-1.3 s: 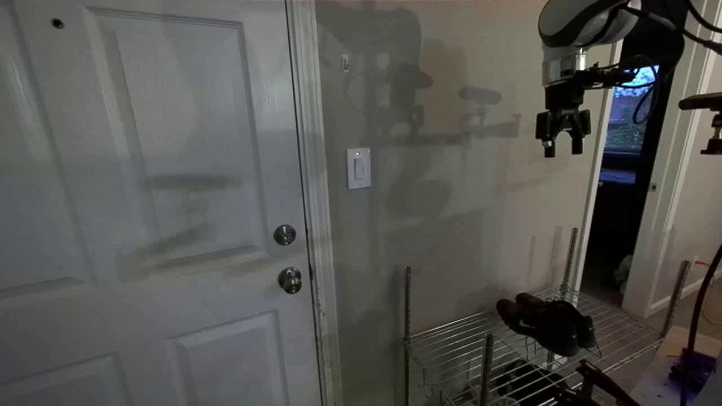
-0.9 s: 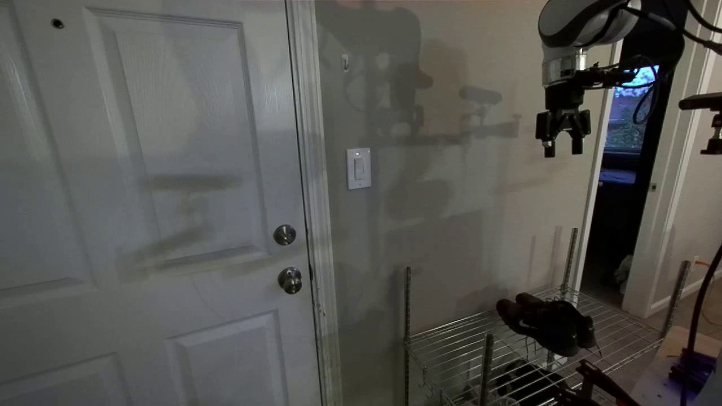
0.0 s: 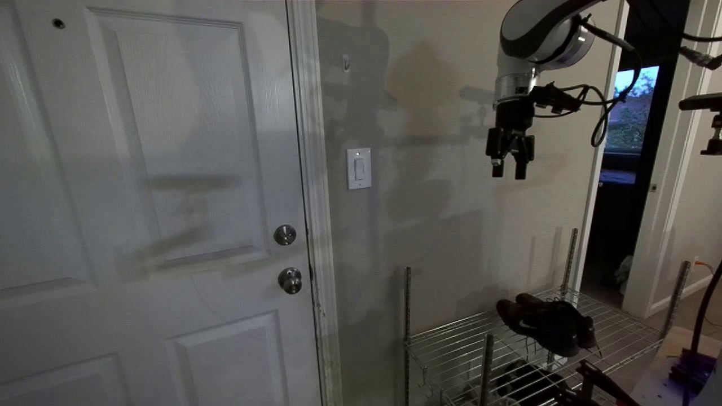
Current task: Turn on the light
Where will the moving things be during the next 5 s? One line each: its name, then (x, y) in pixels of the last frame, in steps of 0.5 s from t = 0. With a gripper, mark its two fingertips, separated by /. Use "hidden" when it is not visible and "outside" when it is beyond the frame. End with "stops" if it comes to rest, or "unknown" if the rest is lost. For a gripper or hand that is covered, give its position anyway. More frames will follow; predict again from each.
robot gripper: (498, 176)/(520, 178) (468, 193)/(482, 197) (467, 195)/(480, 200) (474, 191)/(486, 195) (427, 205)/(433, 208) (384, 198)/(386, 201) (375, 186)/(377, 189) (366, 175)/(368, 178) (363, 170)/(364, 172) stops

